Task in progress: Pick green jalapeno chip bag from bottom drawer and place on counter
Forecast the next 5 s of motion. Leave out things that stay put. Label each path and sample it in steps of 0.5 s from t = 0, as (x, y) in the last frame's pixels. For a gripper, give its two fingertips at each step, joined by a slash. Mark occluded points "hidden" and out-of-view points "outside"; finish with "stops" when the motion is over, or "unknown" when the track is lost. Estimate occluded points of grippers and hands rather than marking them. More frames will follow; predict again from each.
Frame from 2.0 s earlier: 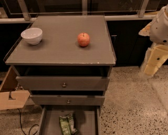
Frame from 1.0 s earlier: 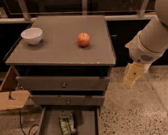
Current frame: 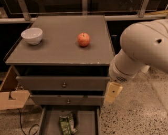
robot gripper: (107, 104)/(106, 96) (105, 107)/(104, 99) (97, 112)/(98, 105) (91, 116)/(91, 110) (87, 121)/(88, 114) (80, 127)/(81, 121) (78, 129)/(79, 123) (72, 131)/(74, 125) (69, 133)/(71, 128) (66, 134)/(68, 129) (64, 134)/(66, 129)

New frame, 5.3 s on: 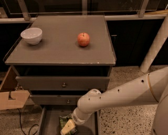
robot gripper: (62, 133)/(65, 129) (62, 134)/(64, 130) (62, 133)/(65, 129) (63, 132)/(65, 129) (62, 131)/(65, 129) (62, 131)/(65, 129) (64, 130)/(66, 129) (65, 128)/(68, 129) (61, 128)/(64, 128) stops

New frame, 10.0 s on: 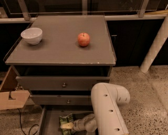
green jalapeno chip bag: (68, 126) (67, 126) (66, 126) (64, 126) (63, 126) (63, 126) (64, 126) (66, 125) (68, 123) (69, 121) (70, 119)
robot gripper: (61, 127)/(63, 130) (61, 126)/(63, 129) (62, 126)/(64, 129) (65, 127)/(65, 128) (66, 127)/(66, 128) (66, 127)/(66, 128) (66, 128)/(66, 129) (68, 129)/(68, 129) (69, 127)/(70, 127) (70, 124)/(71, 123) (71, 121)/(72, 121)

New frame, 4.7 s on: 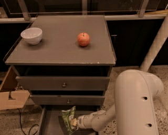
green jalapeno chip bag: (70, 120) (70, 118) (70, 118) (71, 117) (73, 115) (73, 114) (74, 111) (75, 109) (74, 108) (75, 102) (76, 97)
robot gripper: (71, 123)/(71, 122) (71, 121)/(72, 120) (71, 121)/(71, 119) (72, 120)/(73, 119) (74, 119)/(75, 118) (75, 118)/(75, 117) (76, 117)/(76, 115) (77, 115)/(77, 113) (76, 113)/(77, 112) (77, 108)/(78, 106) (78, 104)/(79, 102)

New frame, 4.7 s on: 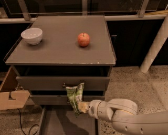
green jalapeno chip bag: (76, 99) (76, 96) (78, 93) (79, 92) (80, 90) (81, 87) (83, 81) (84, 78) (85, 76) (83, 66) (81, 60)
robot gripper: (78, 106)/(78, 104) (79, 103)/(79, 101) (81, 100)/(81, 99) (83, 98)/(83, 96) (84, 97)/(84, 95) (85, 94)/(86, 92) (88, 89)/(89, 87) (90, 85)/(90, 83) (91, 82)/(92, 80) (90, 70)/(91, 68) (89, 64)/(91, 62)

